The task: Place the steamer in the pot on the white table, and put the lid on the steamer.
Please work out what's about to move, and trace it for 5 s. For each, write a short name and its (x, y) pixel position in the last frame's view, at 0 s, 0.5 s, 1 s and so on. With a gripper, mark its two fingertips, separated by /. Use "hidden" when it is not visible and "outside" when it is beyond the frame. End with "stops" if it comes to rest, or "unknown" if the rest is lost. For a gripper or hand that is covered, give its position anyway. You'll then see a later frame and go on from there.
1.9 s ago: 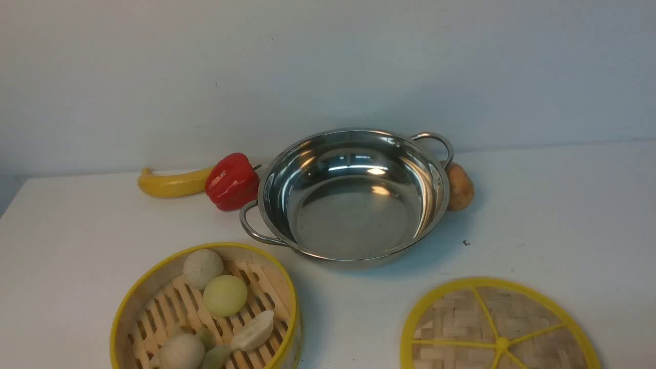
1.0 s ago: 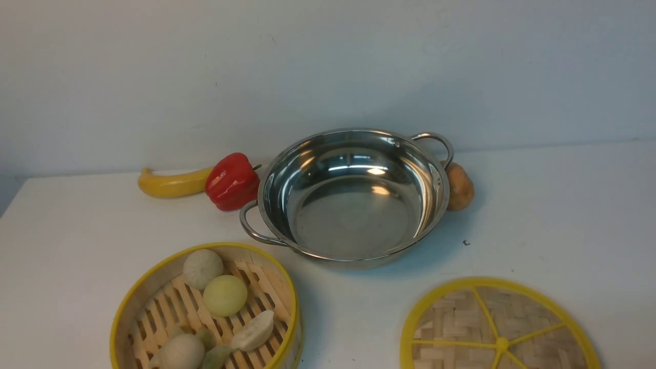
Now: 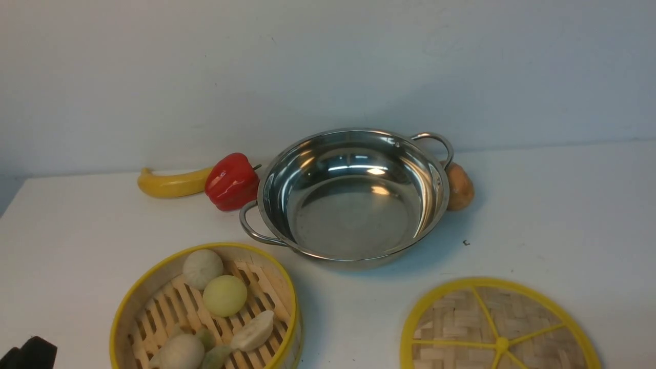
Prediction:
bamboo steamer with food: (206, 319) (206, 319) (206, 319) (206, 319) (206, 319) (206, 319) (203, 320) (189, 323) (175, 327) (169, 305) (213, 237)
robot's left gripper: (23, 356)/(38, 346) (52, 354)/(78, 353) (70, 291)/(98, 285) (82, 305)/(109, 302) (104, 317)/(136, 311) (106, 325)/(144, 320) (104, 339)/(141, 334) (119, 340)/(133, 338) (109, 345)/(114, 344) (83, 328)/(88, 327) (111, 208)/(116, 206)

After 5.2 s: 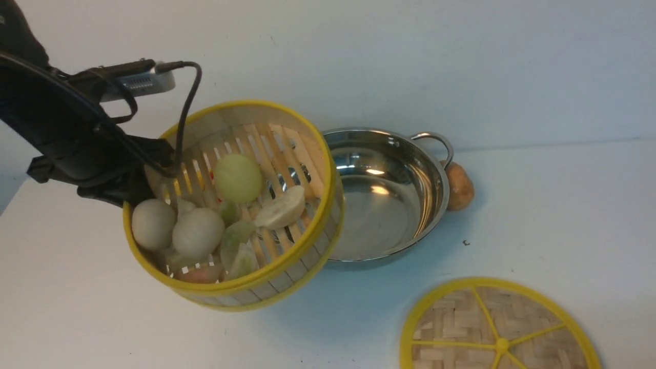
bamboo steamer with food: (234, 205) (265, 171) (311, 141) (328, 153) (340, 171) (344, 179) (347, 182) (353, 186) (352, 194) stops
robot's left gripper: (150, 203)/(154, 202) (181, 168)/(186, 167) (242, 139)/(246, 138) (258, 139)/(261, 138) (274, 161)/(278, 161) (278, 169)/(282, 169) (288, 177)/(292, 177) (290, 173)/(297, 173) (279, 148)/(313, 150) (198, 37)/(225, 42) outside

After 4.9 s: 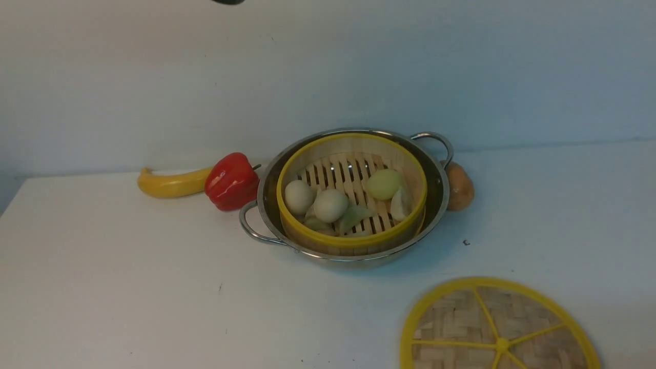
robot's left gripper: outside outside (41, 170)/(43, 170) outside/(2, 368) outside stops
robot's right gripper: outside outside outside outside outside outside outside outside outside outside (632, 334)/(651, 325)

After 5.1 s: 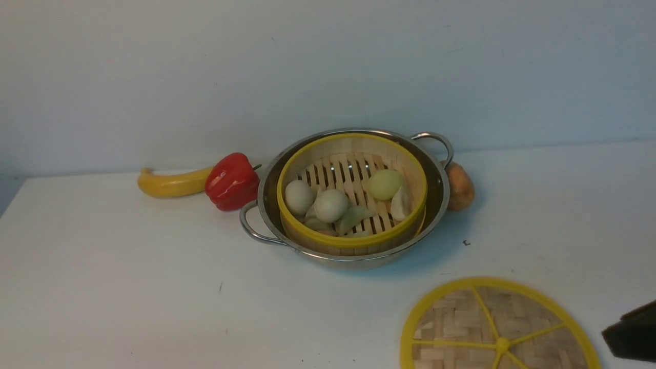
yellow-rimmed woven lid: (501, 347) (501, 347) (501, 347) (502, 347) (503, 347) (528, 333) (514, 289) (441, 202) (399, 177) (370, 173) (347, 171)
robot's right gripper: (619, 343)/(636, 331) (531, 362)/(556, 336) (493, 342)/(512, 323) (489, 355)/(506, 338) (505, 359)/(513, 351) (522, 343)/(529, 335) (574, 305)/(583, 295) (458, 175)/(467, 168) (369, 149)/(376, 142) (359, 161)/(365, 155) (353, 166)/(359, 159)

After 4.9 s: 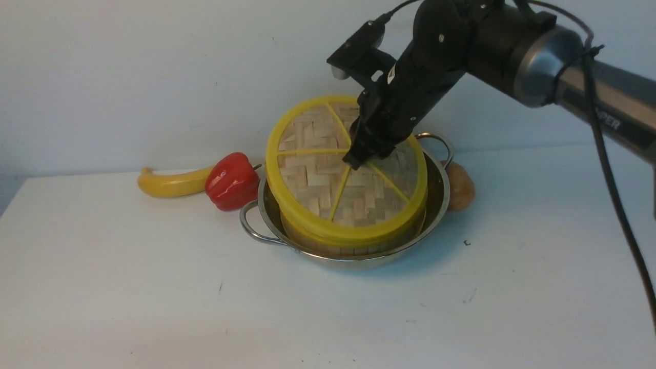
yellow-rimmed woven lid: (346, 170) (347, 173) (347, 177) (365, 173) (351, 183) stops
robot's right gripper: (354, 160)/(360, 153) (350, 173)/(356, 166) (344, 166)/(350, 159) (363, 159)/(369, 153) (350, 168)/(355, 162) (347, 172)/(353, 166) (341, 176)/(356, 159) (375, 74)/(394, 54) outside outside outside

